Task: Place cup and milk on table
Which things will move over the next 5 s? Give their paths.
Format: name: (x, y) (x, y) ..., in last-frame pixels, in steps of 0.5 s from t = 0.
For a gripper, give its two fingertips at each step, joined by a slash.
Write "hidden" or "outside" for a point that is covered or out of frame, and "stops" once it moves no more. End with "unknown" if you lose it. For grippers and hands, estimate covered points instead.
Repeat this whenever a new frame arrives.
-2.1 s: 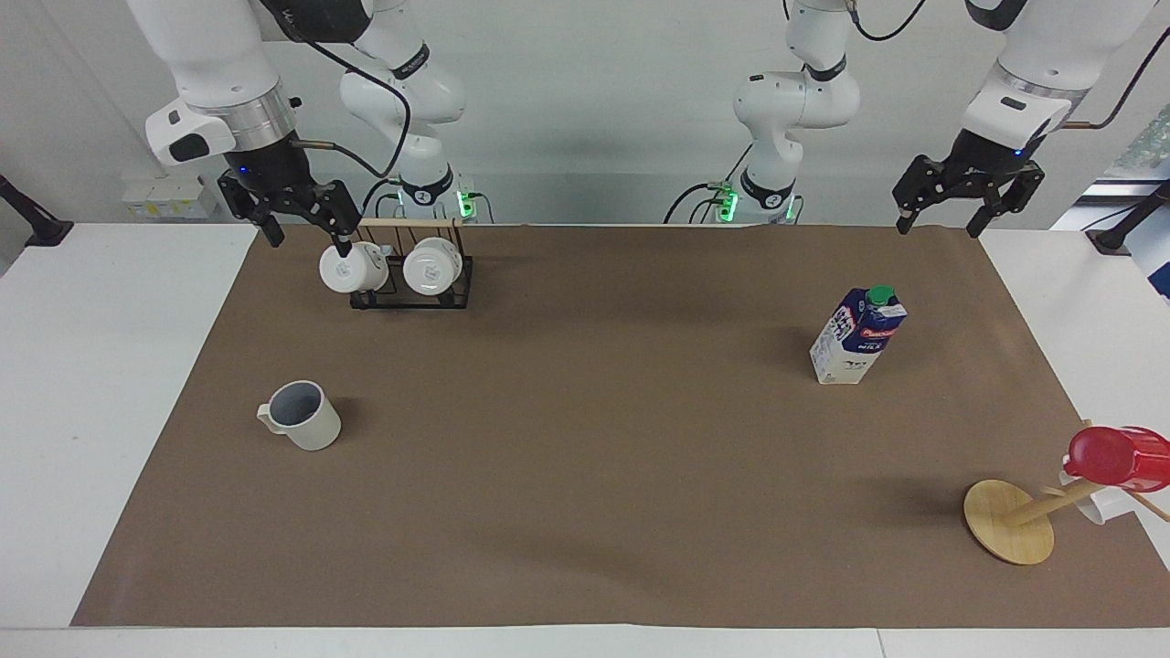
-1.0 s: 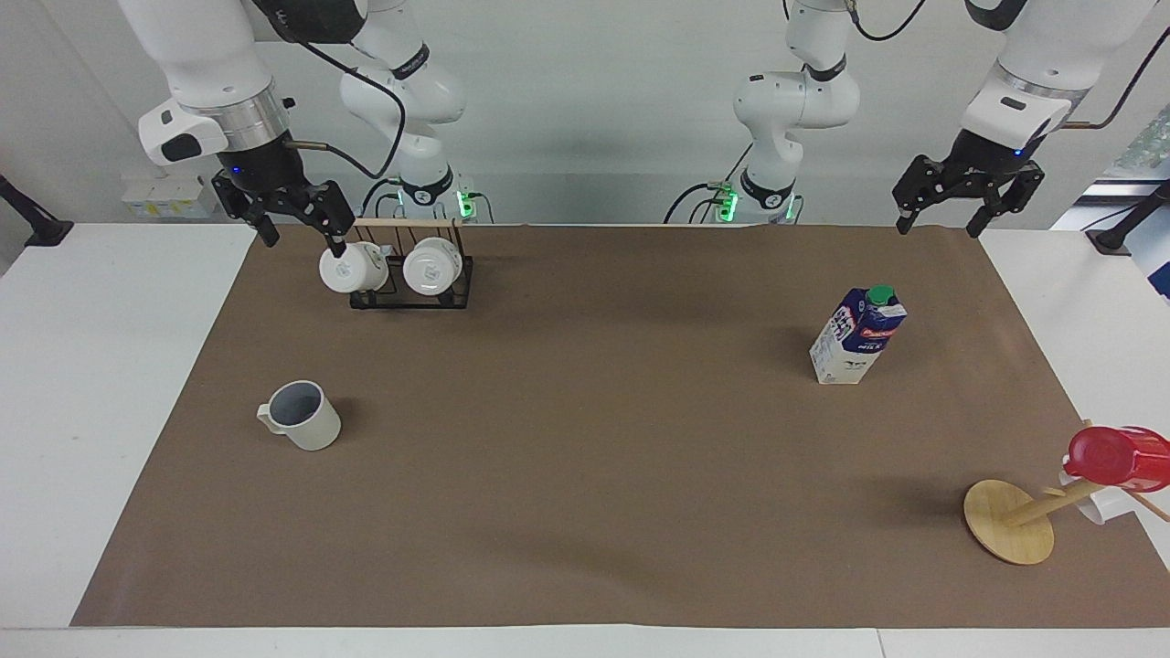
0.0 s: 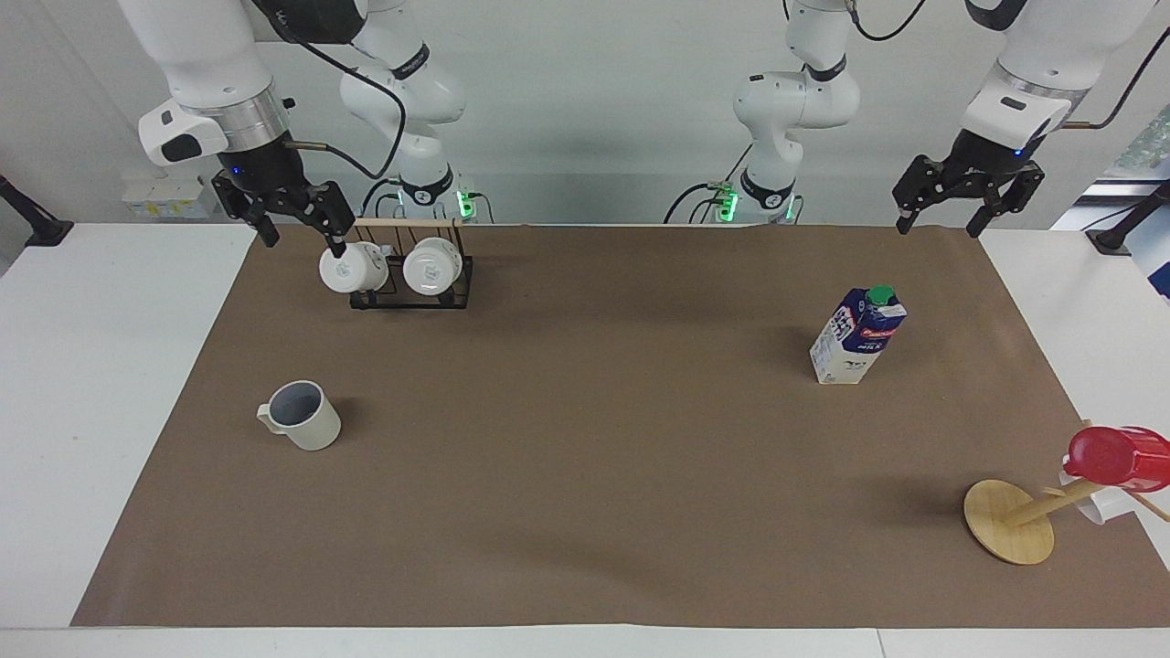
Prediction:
robot's left gripper: (906, 230)/(971, 232) (906, 230)/(971, 232) (906, 230)/(971, 232) (906, 230)/(971, 232) (906, 230)/(971, 232) (896, 230)/(962, 233) (893, 226)/(957, 229) (892, 224)/(956, 227) (882, 218)/(945, 221) (878, 220)/(939, 223) (877, 230)/(937, 233)
robot's right gripper: (275, 243)/(338, 253) (275, 243)/(338, 253) (275, 243)/(338, 253) (269, 248)/(331, 259) (266, 291)/(327, 302) (278, 332)/(337, 343) (289, 358)/(346, 365) (283, 387)/(337, 391) (293, 410)/(344, 413) (314, 418)/(327, 418) (326, 413)/(329, 414)

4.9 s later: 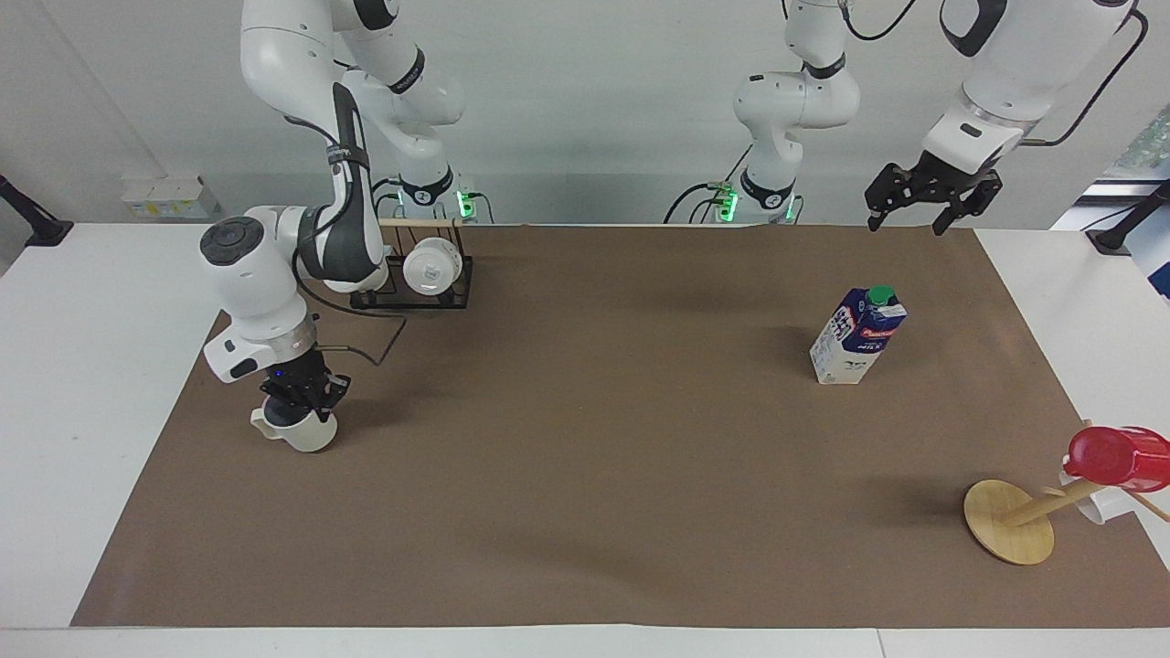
white mug with dark interior: (298, 419) (356, 409) (426, 394) (506, 381) (565, 373) (587, 368) (606, 360) (616, 360) stops
robot's left gripper: (876, 228)/(936, 231) (869, 239)/(927, 241) (871, 256)/(929, 258) (863, 261)/(920, 265) (861, 275)/(917, 279) (855, 281)/(911, 287) (851, 295)/(907, 302) (853, 306)/(909, 313) (856, 311)/(902, 317) stops
robot's right gripper: (321, 416)/(324, 416) (372, 404)/(375, 404) (439, 396)/(442, 396) (534, 374)/(537, 375) (602, 369)/(604, 369) (625, 365)/(628, 365) (634, 361)/(637, 361) (626, 361)/(642, 365) (587, 342)/(641, 355) (449, 299)/(501, 323) (320, 275)/(370, 299)

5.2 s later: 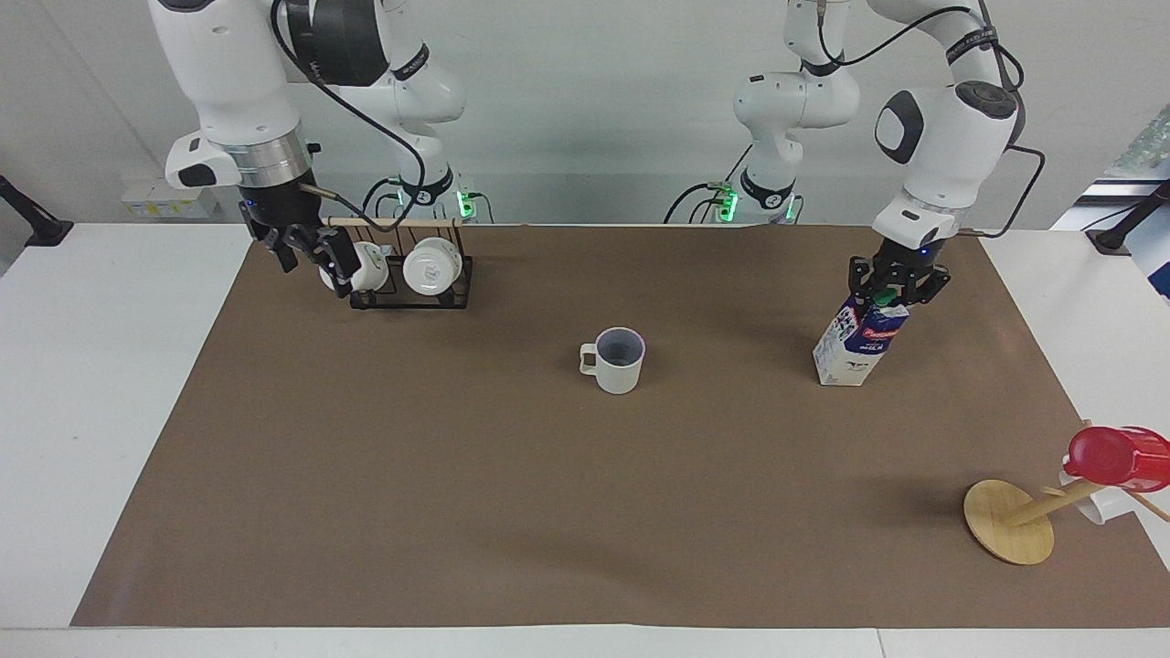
blue and white milk carton: (859, 338) (856, 338) (796, 321) (705, 306) (691, 325) (689, 335) stops
robot's left gripper: (862, 315)/(894, 318) (863, 314)/(890, 315) (798, 294)/(824, 294) (713, 278)/(739, 278) (689, 303)/(715, 301) (686, 321)/(712, 319) (688, 328)/(716, 325) (678, 324)/(728, 321) (709, 283)/(766, 283) (813, 245)/(877, 245) (871, 213)/(935, 210)
robot's right gripper: (289, 268)/(340, 292) (279, 244)/(335, 264) stops

